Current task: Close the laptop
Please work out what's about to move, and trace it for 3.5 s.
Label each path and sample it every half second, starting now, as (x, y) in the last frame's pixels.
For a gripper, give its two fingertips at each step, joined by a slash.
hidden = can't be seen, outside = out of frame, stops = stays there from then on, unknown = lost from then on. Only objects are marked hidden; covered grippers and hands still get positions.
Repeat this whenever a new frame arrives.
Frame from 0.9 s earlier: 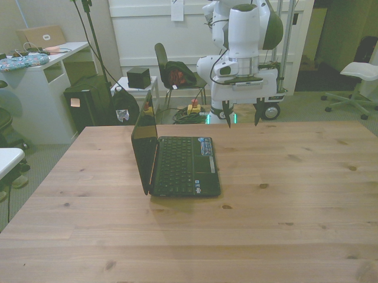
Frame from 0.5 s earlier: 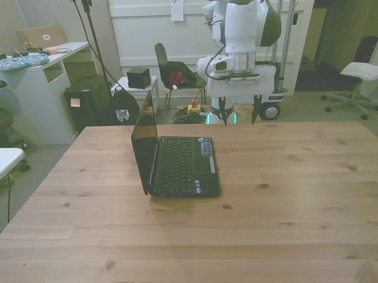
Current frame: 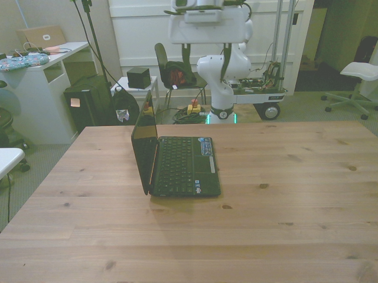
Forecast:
robot gripper: (190, 82)/(221, 81) (131, 87)/(157, 88) (107, 101)/(129, 99) (94, 114)/(114, 111) (99, 123)/(117, 121) (107, 124)/(120, 123) (126, 128)/(135, 127) (148, 133)/(153, 132)

